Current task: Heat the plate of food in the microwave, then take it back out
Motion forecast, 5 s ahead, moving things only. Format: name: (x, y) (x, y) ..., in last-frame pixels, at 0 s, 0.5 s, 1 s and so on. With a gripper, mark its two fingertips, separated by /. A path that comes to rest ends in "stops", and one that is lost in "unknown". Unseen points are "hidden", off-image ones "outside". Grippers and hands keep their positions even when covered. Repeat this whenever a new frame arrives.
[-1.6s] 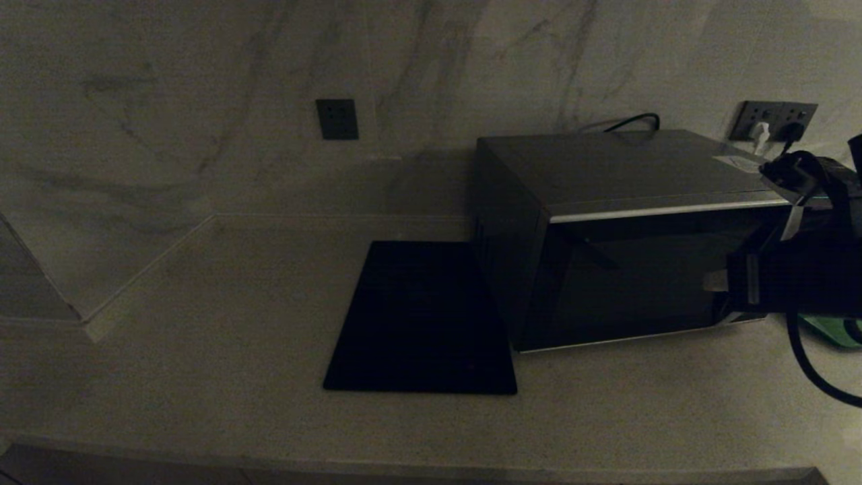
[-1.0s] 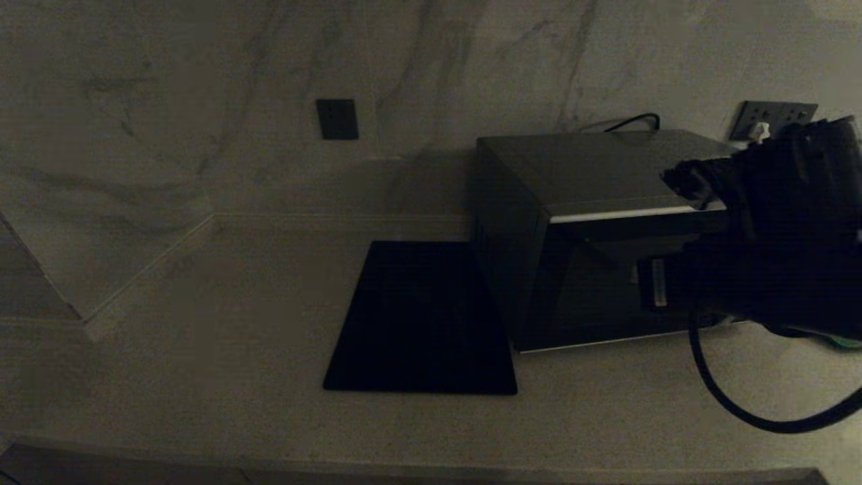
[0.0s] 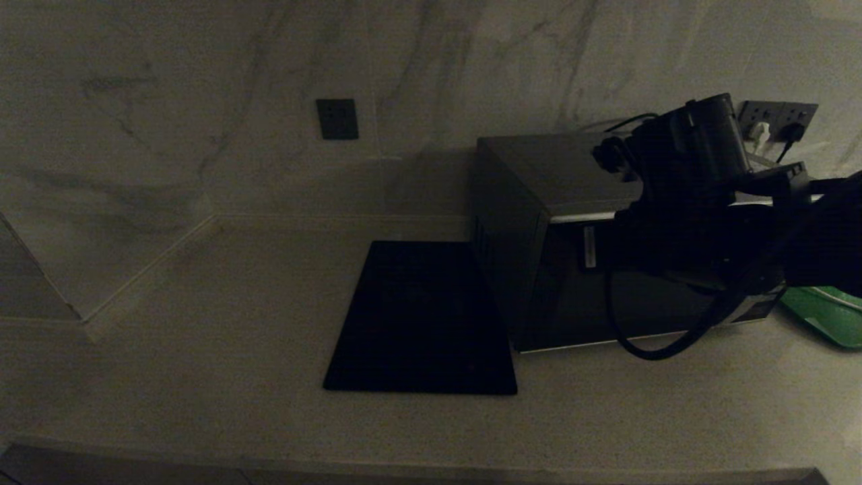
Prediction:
robot's right gripper: (594, 244)/(596, 244) (572, 214)/(574, 214) (581, 209)/(583, 209) (729, 165)/(732, 165) (813, 231)/(815, 232) (764, 261)/(765, 262) (787, 305)/(788, 307) (786, 323)/(787, 324) (792, 321)/(793, 322) (786, 346)/(787, 347) (776, 337)/(777, 337)

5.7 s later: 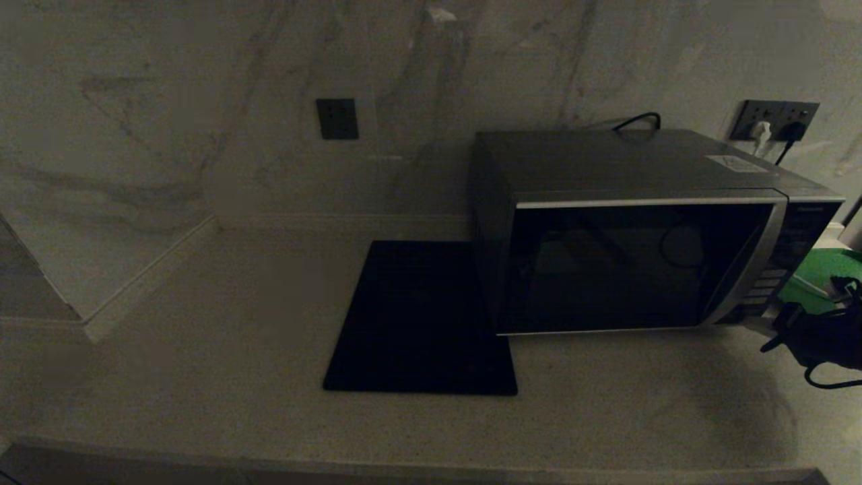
robot's right gripper: (742, 323)/(743, 324) (748, 308)/(748, 309) (737, 307)/(737, 308) (723, 311)/(723, 312) (772, 303)/(772, 304) outside outside outside outside stops

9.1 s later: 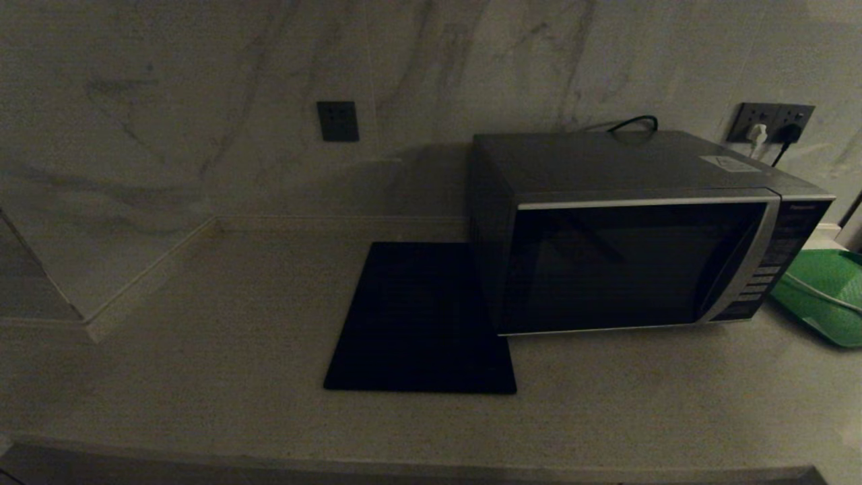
robot's right gripper: outside outside outside (843, 255)/(846, 255) (802, 263)/(804, 263) (752, 273)/(808, 278) (736, 271)/(811, 283) (735, 282)/(818, 294) (713, 291)/(791, 302) (710, 289)/(787, 300) (718, 287)/(796, 299)

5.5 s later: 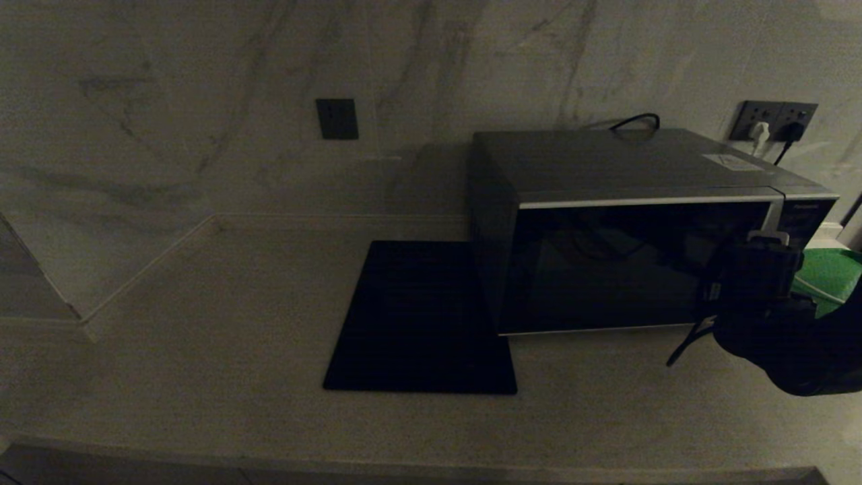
silver microwave oven: (633, 225) (633, 226) (638, 226) (641, 228) (641, 234) (643, 240) (650, 250) (661, 261) stops
robot's right gripper: (721, 285)/(796, 299) (725, 285)/(788, 297) (747, 290)/(766, 294) (753, 286)/(769, 288) (774, 293)/(791, 296) (764, 300)/(782, 303) (807, 310)/(830, 315) (855, 339)/outside (852, 347)/outside (826, 342)/(853, 348) (836, 355)/outside

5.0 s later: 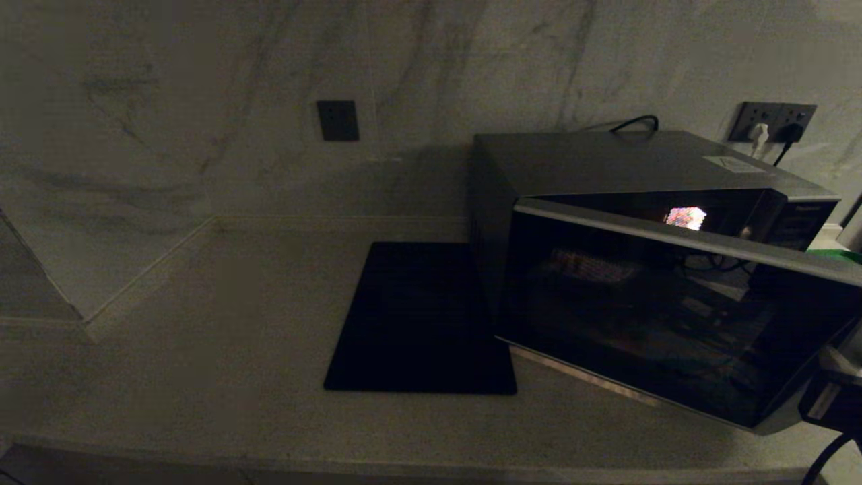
robot's right gripper: (836, 355)/outside (818, 358)/outside (834, 355)/outside outside outside outside outside outside outside (829, 242)/(832, 243) (820, 258)/(822, 259)

